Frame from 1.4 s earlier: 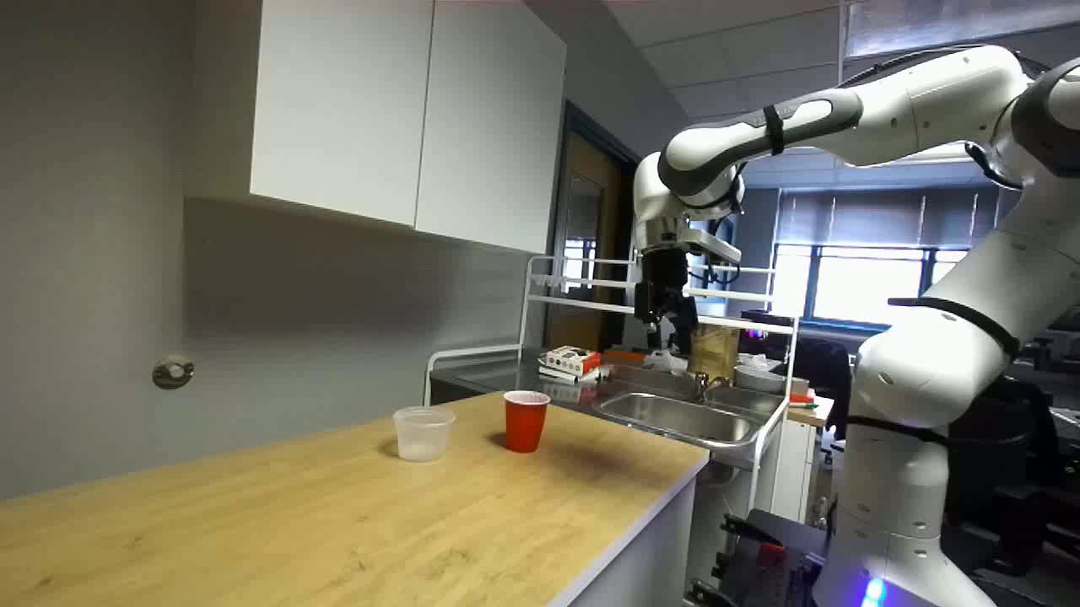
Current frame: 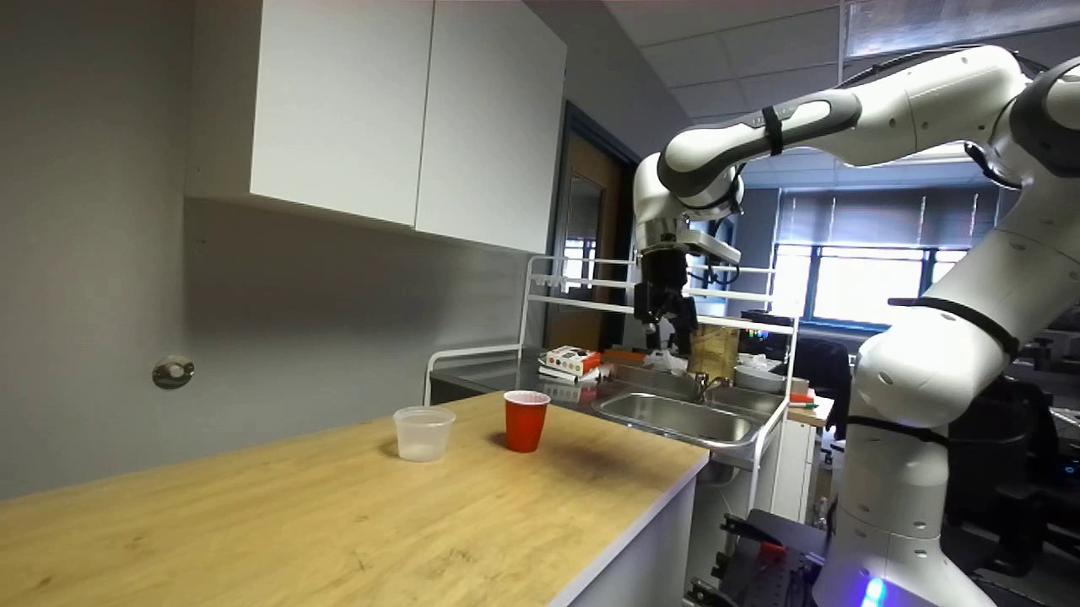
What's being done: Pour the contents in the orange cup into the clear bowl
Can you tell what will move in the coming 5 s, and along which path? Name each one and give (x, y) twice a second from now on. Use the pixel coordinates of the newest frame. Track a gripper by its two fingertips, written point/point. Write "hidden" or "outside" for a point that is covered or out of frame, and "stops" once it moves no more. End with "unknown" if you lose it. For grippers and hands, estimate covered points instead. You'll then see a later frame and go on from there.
orange plastic cup: (525, 420) (525, 420) (525, 420) (525, 420) (525, 420) (525, 420) (526, 420) (528, 421) (529, 420) (523, 409) (515, 388)
gripper: (683, 354)/(655, 350) (652, 358)/(619, 353) (600, 364)/(561, 359) (570, 359)/(531, 355) (567, 373)/(528, 372) (574, 397)/(535, 398) (575, 412)/(537, 414) (564, 418)/(547, 419) (552, 411)/(549, 411) (545, 399)/(543, 399) (540, 378)/(538, 379)

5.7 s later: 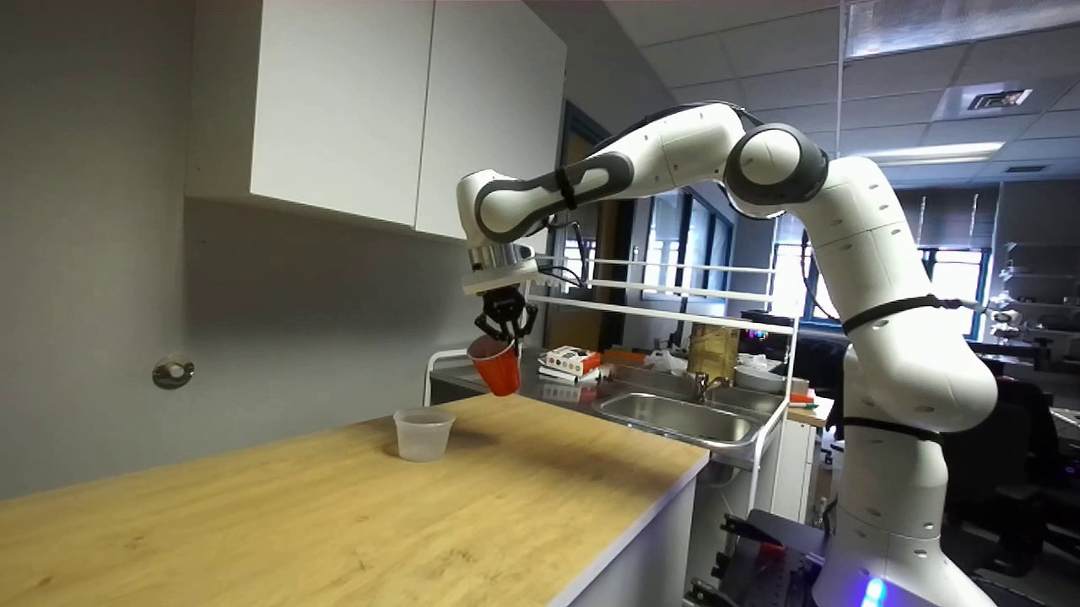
orange plastic cup: (496, 364) (491, 373) (486, 381) (477, 376) (461, 371) (444, 367) hidden hidden hidden hidden hidden
gripper: (516, 354)/(514, 355) (511, 360)/(509, 361) (502, 366)/(500, 367) (492, 360)/(490, 361) (475, 353)/(474, 354) (460, 357)/(458, 358) (443, 345)/(441, 346) (442, 334)/(441, 335) (453, 334)/(452, 335) (465, 340)/(463, 341) (467, 358)/(466, 359)

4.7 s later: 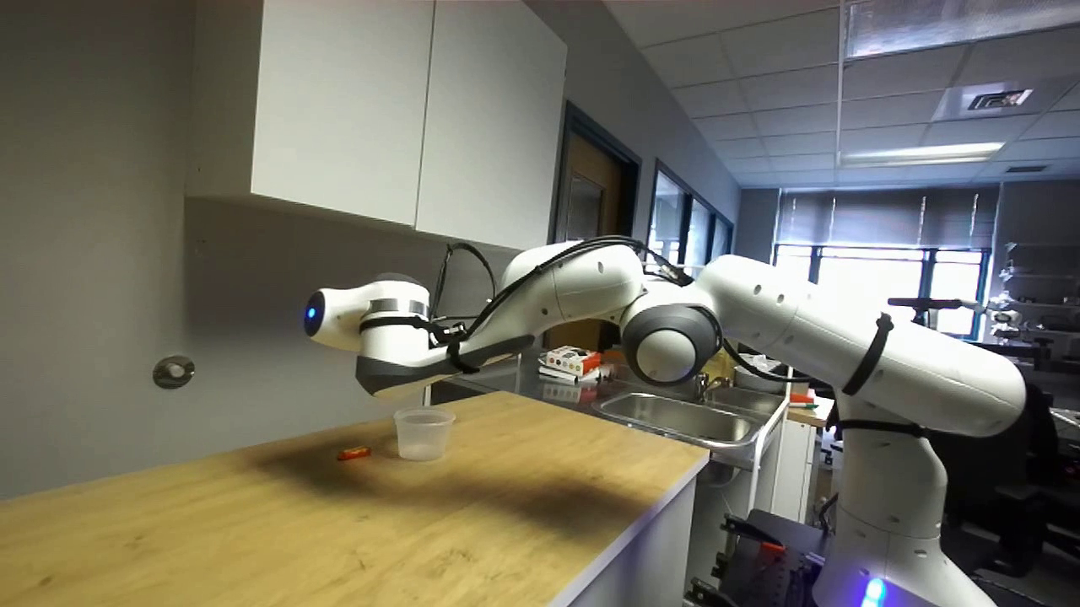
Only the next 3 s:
orange plastic cup: hidden hidden (451, 369) (470, 355) (481, 338) (470, 303) hidden
orange wrapped candy: hidden hidden hidden hidden (467, 432) (475, 465) (476, 467)
gripper: (467, 344)/(466, 345) (465, 366)/(463, 367) (463, 366)/(461, 367) (485, 349)/(483, 350) (496, 334)/(495, 335) (481, 302)/(480, 302) (478, 260)/(475, 261)

